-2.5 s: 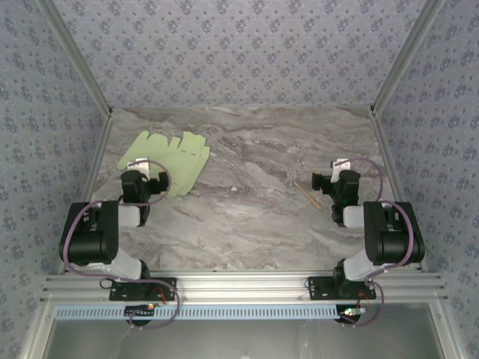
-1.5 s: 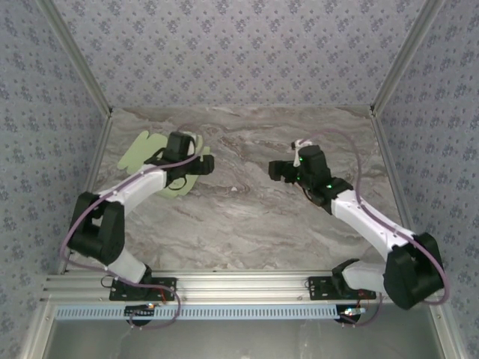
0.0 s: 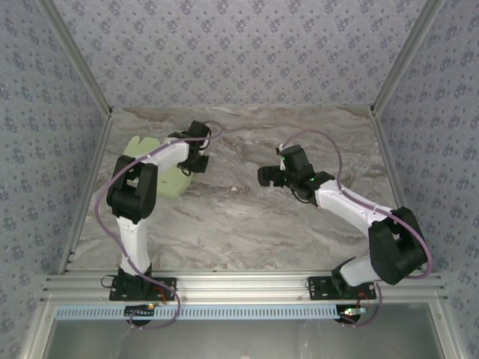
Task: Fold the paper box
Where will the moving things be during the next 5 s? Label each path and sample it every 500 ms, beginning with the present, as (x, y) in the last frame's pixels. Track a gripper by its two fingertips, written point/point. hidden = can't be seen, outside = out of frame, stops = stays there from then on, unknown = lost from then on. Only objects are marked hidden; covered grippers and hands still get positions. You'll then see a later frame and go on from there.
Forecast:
light green paper box blank: (162, 164) (163, 165) (164, 165) (165, 166) (165, 165) (192, 173) (259, 176) (254, 171) (251, 170) stops
robot's left gripper: (195, 168)/(195, 168) (189, 141)/(189, 141) (171, 129)/(171, 129) (168, 136)/(168, 136) (168, 136)/(168, 136) (157, 134)/(171, 117) (171, 128)/(196, 134) (201, 147)/(222, 161) (199, 151)/(219, 169) (207, 150)/(226, 167) (220, 158)/(220, 158)
robot's right gripper: (263, 173)/(287, 171) (226, 177)/(246, 169) (212, 177)/(228, 161) (193, 178)/(205, 156) (192, 161)/(195, 156) (214, 150)/(215, 149) (271, 135)/(272, 135) (280, 136)/(281, 135) (281, 138)/(282, 138) stops

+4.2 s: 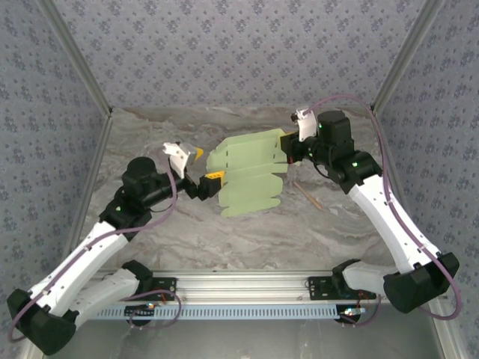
light green paper box blank: (249, 170) (249, 172) (249, 174) (249, 176) (249, 181) stops
robot's left gripper: (203, 152)/(223, 172) (215, 152)/(225, 162) (218, 158)/(218, 159) (222, 164)/(222, 164) (222, 168)/(222, 168) (221, 167)/(221, 167) (221, 169)/(221, 169) (222, 171)/(222, 171) (222, 170)/(222, 170) (215, 156)/(219, 168) (200, 158)/(211, 173)
robot's right gripper: (281, 139)/(282, 138) (280, 140)/(281, 140) (276, 147)/(290, 135) (271, 146)/(284, 121) (266, 152)/(271, 138) (267, 148)/(269, 143) (268, 154)/(269, 148) (264, 155)/(265, 148) (264, 155)/(264, 152) (266, 155)/(266, 155) (269, 160)/(269, 159)

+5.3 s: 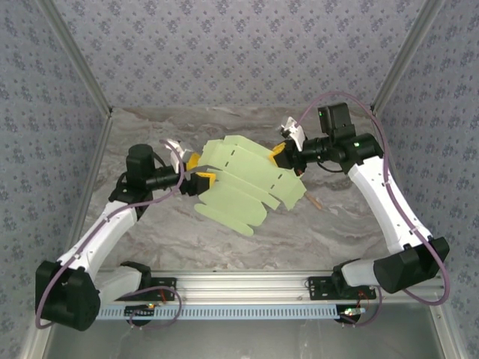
light green paper box blank: (245, 182) (244, 183) (240, 184) (237, 184) (241, 182) (247, 180) (252, 180) (251, 185) (251, 190) (249, 194) (247, 194)
robot's left gripper: (205, 160)/(215, 176) (222, 169)/(225, 176) (223, 169)/(223, 169) (220, 164)/(220, 165) (220, 164)/(220, 164) (220, 163)/(220, 163) (204, 158)/(213, 161) (221, 182)/(230, 182) (247, 192)/(251, 192) (250, 196)/(251, 196) (251, 193)/(252, 193)
robot's right gripper: (269, 158)/(270, 157) (268, 158)/(269, 158) (267, 155)/(267, 155) (261, 150)/(261, 149) (260, 150)/(261, 149) (263, 149)/(263, 148) (274, 160)/(274, 159) (270, 172)/(270, 172) (271, 172)/(271, 171) (271, 172)/(271, 171) (266, 174)/(266, 173)

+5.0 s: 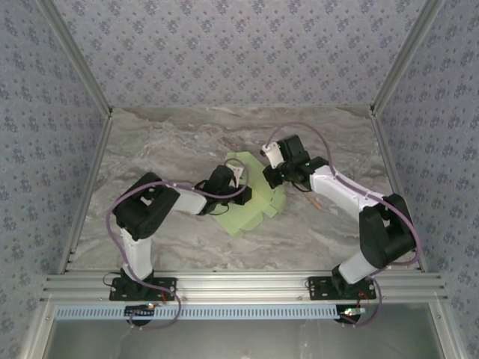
robot's left gripper: (251, 193)/(252, 193) (250, 191)/(250, 191) (248, 191)/(249, 191) (245, 192)/(246, 192) (241, 193)/(245, 193) (222, 184)/(228, 184) (193, 179)/(203, 176) (207, 163)/(219, 161) (220, 160)/(233, 160) (233, 166)/(241, 166) (238, 160)/(245, 158)
robot's right gripper: (266, 174)/(266, 173) (255, 181)/(255, 181) (255, 180)/(256, 180) (249, 183)/(250, 182) (256, 175)/(257, 175) (258, 171)/(259, 171) (255, 167)/(256, 167) (258, 166)/(258, 165) (259, 172)/(260, 171) (260, 170)/(261, 170) (260, 167)/(260, 166)

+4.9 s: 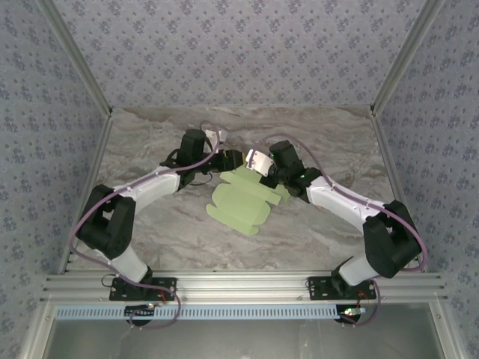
robot's left gripper: (237, 160)/(245, 159) (225, 170)/(234, 168) (221, 183)/(232, 186) (223, 169)/(236, 173) (229, 172)/(239, 175) (238, 174)/(246, 177) (245, 182)/(252, 185) (226, 174)/(237, 178) (221, 172)/(233, 176) (236, 172)/(246, 176) (237, 175)/(246, 179)
robot's right gripper: (260, 167)/(260, 166) (264, 167)/(264, 166) (272, 160)/(272, 159) (271, 163)/(271, 163) stops

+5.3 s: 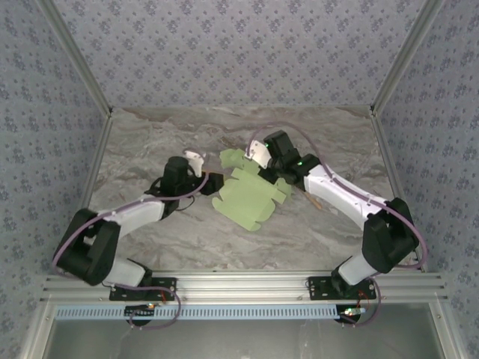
robot's left gripper: (213, 174)/(224, 176) (177, 174)/(190, 171) (186, 161)/(197, 160) (201, 165)/(211, 166) (209, 174)/(217, 176) (218, 174)/(226, 178) (224, 176)/(230, 181) (226, 176)/(232, 181) (230, 174)/(237, 180) (230, 172)/(238, 177) (232, 170)/(240, 175)
robot's right gripper: (264, 163)/(264, 163) (254, 167)/(254, 166) (259, 165)/(259, 164) stops

